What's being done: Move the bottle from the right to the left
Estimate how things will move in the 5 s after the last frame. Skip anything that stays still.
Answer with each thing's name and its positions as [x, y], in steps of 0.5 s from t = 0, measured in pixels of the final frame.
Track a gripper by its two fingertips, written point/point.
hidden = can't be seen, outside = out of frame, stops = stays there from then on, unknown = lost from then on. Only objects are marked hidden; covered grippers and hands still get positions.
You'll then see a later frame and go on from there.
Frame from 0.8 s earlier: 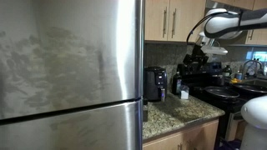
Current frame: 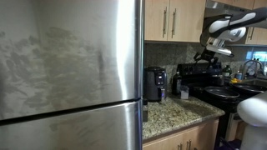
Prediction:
gripper: [207, 69]/[195, 66] [203, 72]/[192, 68] [200, 75]/[190, 72] [196, 79]/[187, 76] [193, 80]/[185, 76] [190, 83]/[182, 79] [189, 85]/[182, 82] [189, 86]/[182, 83] [187, 87]/[182, 85] [187, 87]/[182, 85] [191, 88]/[185, 87]

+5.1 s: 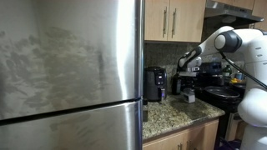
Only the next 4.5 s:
small clear bottle with white contents: [189, 95] [190, 98] [184, 101] [177, 103] [169, 105] [157, 108] [154, 107] stops
gripper: [192, 88]/[186, 88] [194, 91]/[187, 90] [193, 93]/[186, 92] [175, 96]/[168, 97] [174, 96]/[168, 97] [160, 99]/[154, 100] [157, 99]/[152, 99] [150, 99]/[145, 101] [151, 103]/[144, 105] [149, 94]/[140, 96]

